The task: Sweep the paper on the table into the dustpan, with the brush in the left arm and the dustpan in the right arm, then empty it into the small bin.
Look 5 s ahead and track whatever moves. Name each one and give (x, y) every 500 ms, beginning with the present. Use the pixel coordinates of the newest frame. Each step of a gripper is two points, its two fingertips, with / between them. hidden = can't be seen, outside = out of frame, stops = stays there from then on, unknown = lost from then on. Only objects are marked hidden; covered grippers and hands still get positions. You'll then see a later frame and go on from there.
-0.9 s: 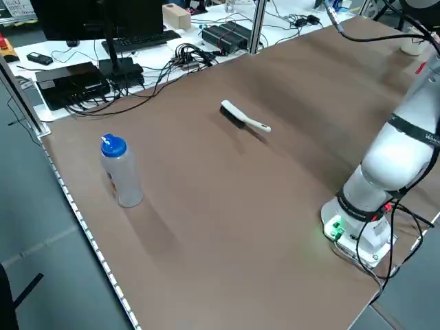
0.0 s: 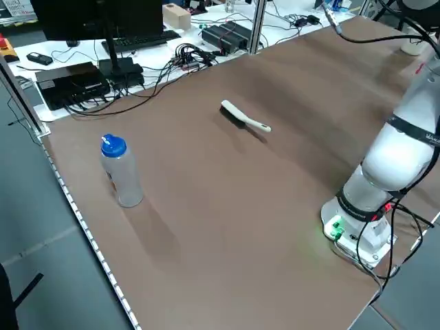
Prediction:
pale green dustpan: hidden hidden hidden hidden (366, 6) (367, 15) (367, 30) (367, 45) (367, 50) (367, 55) (366, 60)
black robot gripper: outside outside outside outside outside outside outside (377, 27)/(383, 30) (377, 33)/(382, 35) (376, 38)/(382, 40) (375, 43)/(381, 45)

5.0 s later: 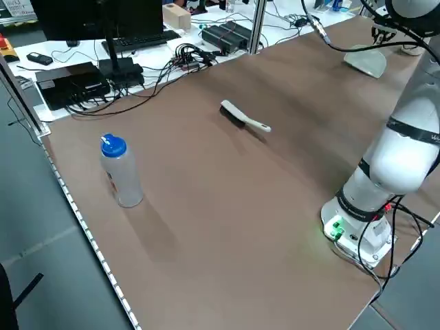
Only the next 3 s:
black robot gripper: (375, 43)/(381, 45) (370, 39)/(384, 42) (370, 21)/(386, 25) (370, 15)/(387, 19) (370, 13)/(387, 17) stops

